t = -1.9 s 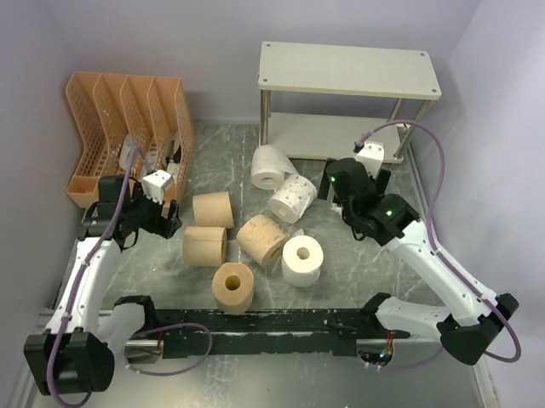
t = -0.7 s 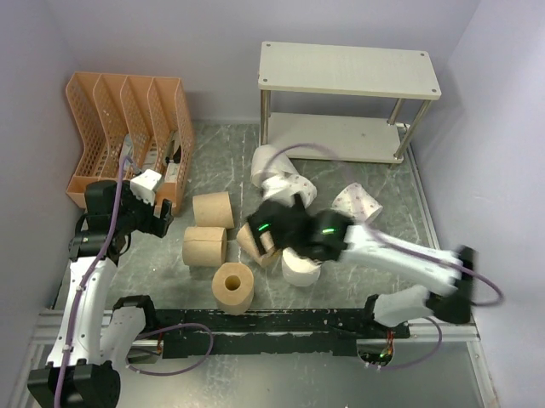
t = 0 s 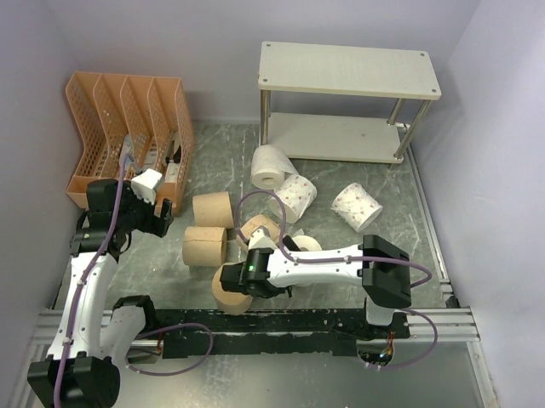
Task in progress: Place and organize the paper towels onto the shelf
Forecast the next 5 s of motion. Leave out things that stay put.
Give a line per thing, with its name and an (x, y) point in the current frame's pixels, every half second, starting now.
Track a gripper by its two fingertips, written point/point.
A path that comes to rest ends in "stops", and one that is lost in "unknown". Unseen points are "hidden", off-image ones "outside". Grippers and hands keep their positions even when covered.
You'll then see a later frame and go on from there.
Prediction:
plain white paper roll: (302, 260) (305, 254) (305, 254) (305, 254) (305, 254) (303, 253) (307, 224) (360, 161) (382, 141) (382, 140) (375, 143)
robot's right gripper: (288, 277)/(310, 260) (300, 266)/(310, 259) (292, 249)/(293, 248) (283, 265)/(310, 249) (279, 263)/(302, 247) (293, 254)/(297, 251) (286, 226)/(294, 222) (350, 156)/(360, 156) (363, 133)/(372, 133) (362, 131)/(371, 131) (362, 125)/(391, 128)

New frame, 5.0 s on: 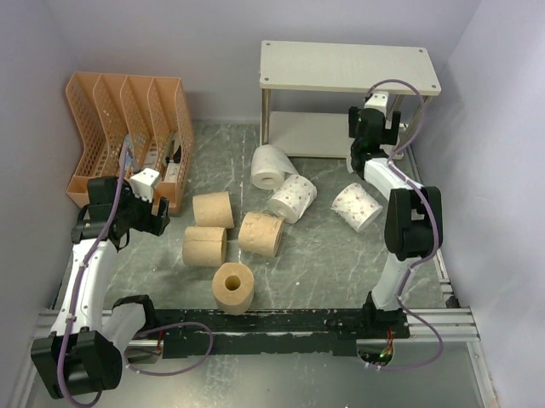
patterned white paper roll: (357, 207) (357, 207) (357, 207) (357, 207) (358, 204) (357, 195) (351, 171) (352, 138) (346, 132) (341, 133) (341, 133)
robot's right gripper: (364, 123)/(393, 127) (362, 159)/(384, 179) (352, 201)/(364, 224) (361, 209)/(373, 235) (366, 207)/(373, 222) (367, 197)/(368, 198) (360, 179)/(362, 180) (349, 121)/(351, 121) (336, 128)/(337, 127) (318, 123)/(337, 119) (282, 184)/(303, 180)

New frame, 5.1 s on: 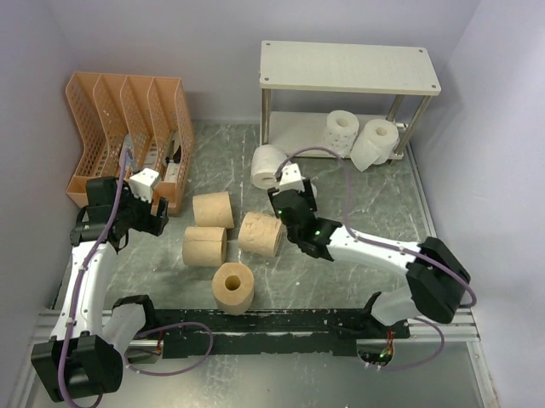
patterned white paper roll: (341, 133) (341, 133) (341, 133) (341, 133) (341, 133) (341, 133) (348, 133) (353, 130) stops
patterned white paper roll: (293, 198) (294, 197) (297, 193) (310, 182) (301, 155) (309, 124) (318, 124) (317, 119) stops
robot's right gripper: (282, 196)/(302, 191) (283, 209)/(299, 203) (292, 202)/(294, 201) (317, 188)/(319, 189) (307, 163)/(308, 165) (312, 125)/(312, 127) (319, 134)/(319, 136) (337, 108)/(340, 131) (274, 128)/(297, 135) (271, 169)/(297, 158) (268, 183)/(290, 166)

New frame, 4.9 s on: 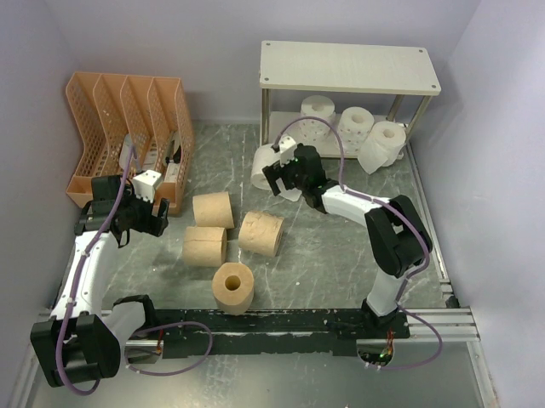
white paper roll with loose tail: (269, 167) (270, 167) (266, 165) (265, 173) (280, 160) (287, 145) (284, 125) stops
robot's right gripper: (268, 180)/(291, 165) (268, 182)/(289, 164) (268, 174)/(277, 165) (270, 180)/(276, 177) (269, 173)/(274, 179) (287, 132)/(288, 140) (283, 127)/(283, 135) (283, 117)/(286, 143) (278, 155)/(294, 176) (289, 219)/(305, 229) (273, 227)/(286, 234)

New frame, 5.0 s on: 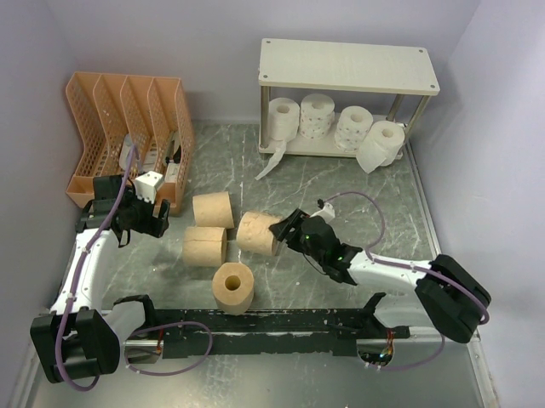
wrinkled brown paper roll: (259, 234) (252, 233) (245, 231) (266, 230) (262, 229) (262, 229) (262, 229) (267, 229) (290, 224) (314, 185) (352, 99)
robot's right gripper: (271, 227)/(284, 233) (265, 228)/(272, 231) (260, 228)/(261, 229) (253, 217)/(258, 218) (251, 208)/(283, 213) (232, 210)/(266, 207) (239, 226)/(265, 215) (248, 224)/(260, 219) (272, 215)/(274, 215) (314, 187)/(315, 188) (364, 82)/(365, 84)

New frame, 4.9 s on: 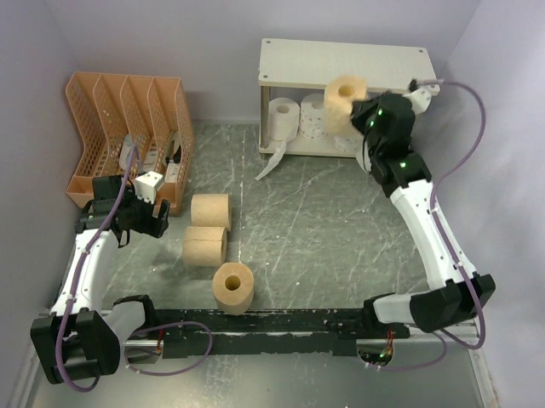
wrinkled brown paper roll: (345, 106) (382, 65) (409, 44) (412, 48) (414, 52) stops
brown paper roll: (232, 288) (232, 288) (232, 288) (232, 288) (232, 288) (232, 288) (232, 288) (232, 288) (231, 288) (229, 268) (272, 176)
robot's right gripper: (356, 104)/(357, 105) (396, 42)/(397, 44) (433, 45)/(433, 47) (426, 23)/(434, 49) (320, 97)/(338, 113) (246, 234)/(269, 235) (246, 261)/(266, 260) (237, 269)/(254, 268) (236, 273)/(247, 272) (239, 270)/(241, 270) (266, 163)/(267, 163)

